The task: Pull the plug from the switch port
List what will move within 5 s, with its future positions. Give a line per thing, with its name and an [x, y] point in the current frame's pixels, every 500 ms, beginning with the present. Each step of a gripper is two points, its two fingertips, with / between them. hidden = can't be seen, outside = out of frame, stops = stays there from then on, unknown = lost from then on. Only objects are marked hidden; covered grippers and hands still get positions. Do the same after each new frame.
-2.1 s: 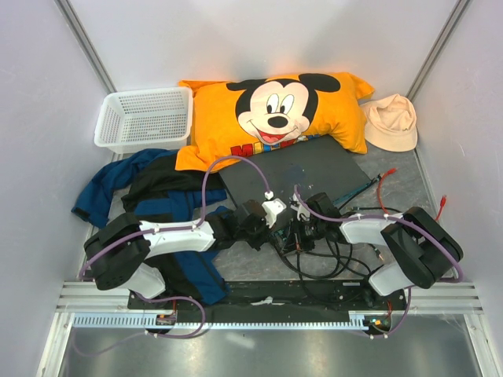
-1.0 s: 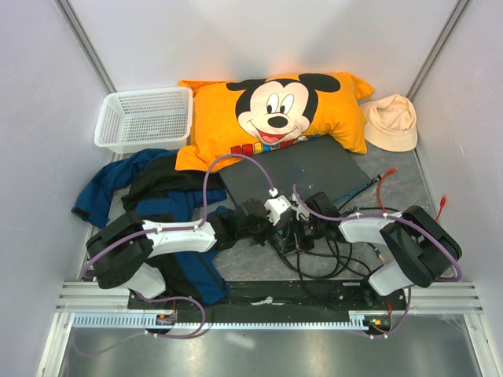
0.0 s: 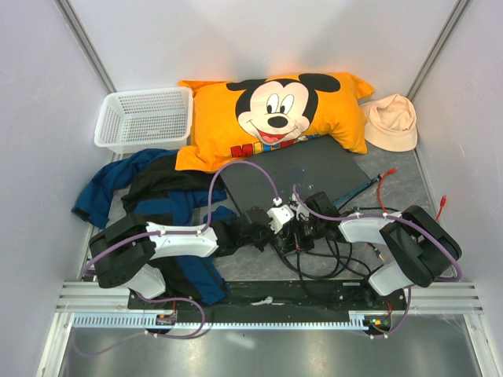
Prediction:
black cable with plug: [326, 250] [328, 250] [336, 251] [340, 248] [342, 244] [344, 240] [341, 239] [340, 242] [338, 244] [335, 244] [332, 245]
robot's left gripper: [274, 233]/[274, 233] [274, 234]/[274, 234] [281, 238]/[281, 238] [283, 237]/[283, 237] [277, 212]/[277, 212] [252, 179]/[252, 179] [241, 185]/[241, 185] [245, 191]/[245, 191] [244, 207]/[244, 207] [244, 217]/[244, 217] [244, 217]/[244, 217]
robot's right gripper: [281, 254]/[281, 254] [284, 253]/[284, 253] [295, 260]/[295, 260] [302, 236]/[302, 236] [344, 172]/[344, 172] [398, 169]/[398, 169] [377, 169]/[400, 167] [296, 180]/[307, 171] [288, 228]/[294, 227] [284, 240]/[287, 240] [277, 244]/[281, 246]

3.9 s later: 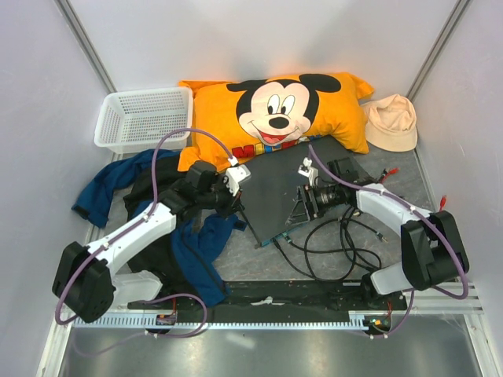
black cable with plug: [338, 243] [335, 244] [333, 245] [330, 245] [327, 246] [325, 247] [322, 248] [319, 248] [316, 249] [314, 250] [312, 250]
robot's left gripper: [244, 207]/[244, 207] [244, 216]/[244, 216] [245, 216]/[245, 216] [243, 218]/[243, 218] [241, 225]/[241, 225] stops
robot's right gripper: [287, 223]/[294, 221] [286, 240]/[289, 240] [278, 245]/[282, 247] [272, 241]/[276, 243] [270, 238]/[275, 241] [269, 238]/[275, 241] [272, 238]/[276, 240] [271, 237]/[271, 237] [271, 236]/[272, 237] [263, 235]/[265, 236] [259, 235]/[259, 235]

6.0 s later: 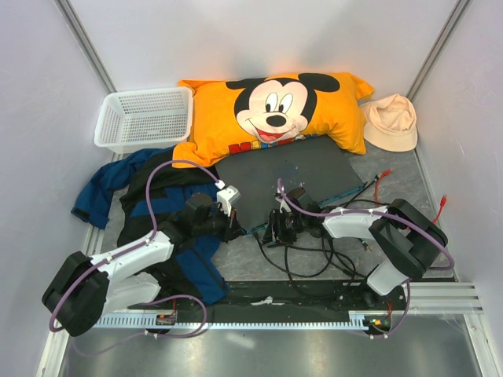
black cable with plug: [311, 250] [311, 250] [311, 250] [311, 250] [311, 250] [311, 250] [312, 249] [316, 248] [320, 247] [332, 236] [351, 215]
robot's left gripper: [246, 231]/[246, 231] [246, 229]/[246, 229] [255, 229]/[255, 229] [257, 234]/[257, 234] [255, 230]/[255, 230] [255, 228]/[255, 228] [256, 229]/[256, 229] [260, 230]/[260, 230] [266, 232]/[266, 232] [261, 220]/[261, 220] [248, 195]/[248, 195]
robot's right gripper: [262, 244]/[268, 245] [272, 242]/[281, 241] [257, 253]/[265, 250] [266, 252]/[266, 252] [266, 252]/[266, 252] [266, 252]/[266, 252] [267, 252]/[267, 252] [272, 249]/[272, 249] [279, 257]/[279, 257] [285, 199]/[285, 199] [374, 94]/[374, 94]

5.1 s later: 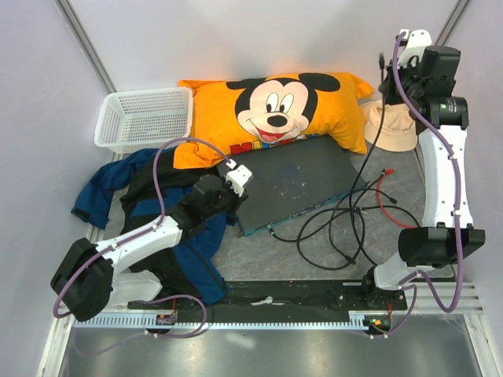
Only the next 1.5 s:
black cable with plug: [355, 210] [358, 215] [362, 220] [365, 225]
robot's right gripper: [383, 87]/[383, 87] [389, 141]/[389, 141] [350, 133]/[371, 128] [290, 216]/[299, 214]

